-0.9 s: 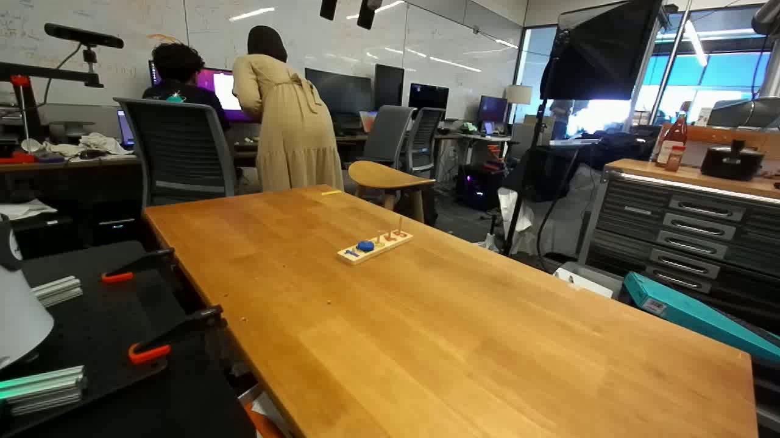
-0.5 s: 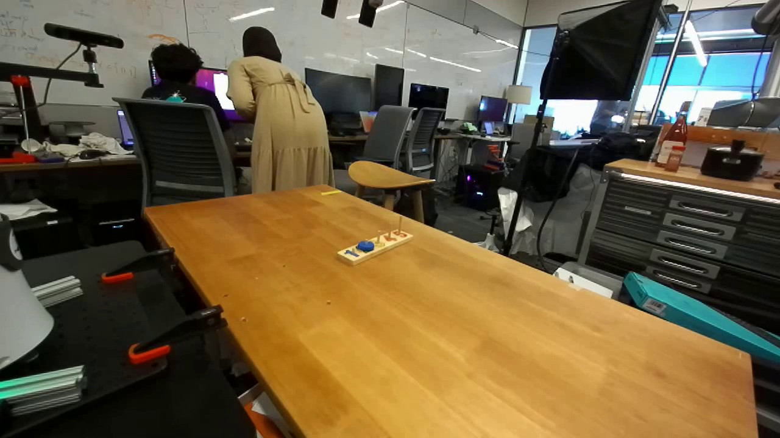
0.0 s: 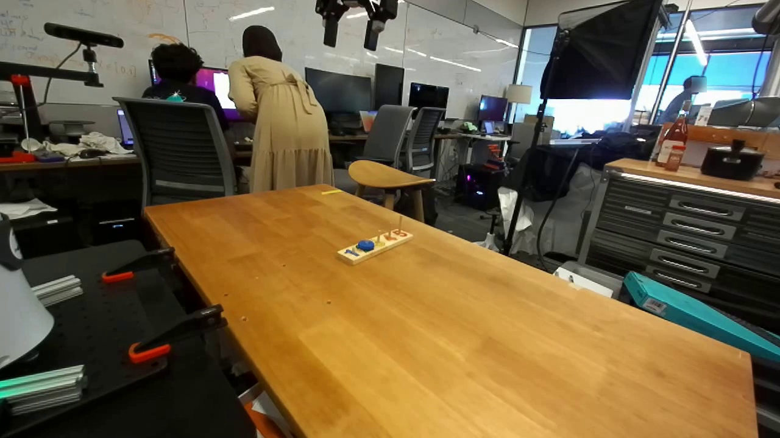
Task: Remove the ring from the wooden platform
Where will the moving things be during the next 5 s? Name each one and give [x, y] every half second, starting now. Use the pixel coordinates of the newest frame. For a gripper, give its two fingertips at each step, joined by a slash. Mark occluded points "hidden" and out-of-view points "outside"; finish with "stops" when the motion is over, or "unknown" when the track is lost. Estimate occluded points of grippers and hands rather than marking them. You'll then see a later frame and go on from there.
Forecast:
blue ring: [366, 246] [366, 246] [366, 246] [366, 246] [366, 246] [366, 246] [366, 246] [366, 246] [367, 245] [372, 235] [389, 230]
gripper: [370, 50]/[332, 48] [385, 104]/[348, 103] [392, 169]/[358, 163] [388, 182]/[355, 175] [386, 219]/[355, 209] [368, 248]/[343, 231] [369, 247]/[343, 232] [376, 248]/[351, 235] [374, 250]/[361, 244] [376, 246]/[364, 240] [395, 227]/[382, 222]

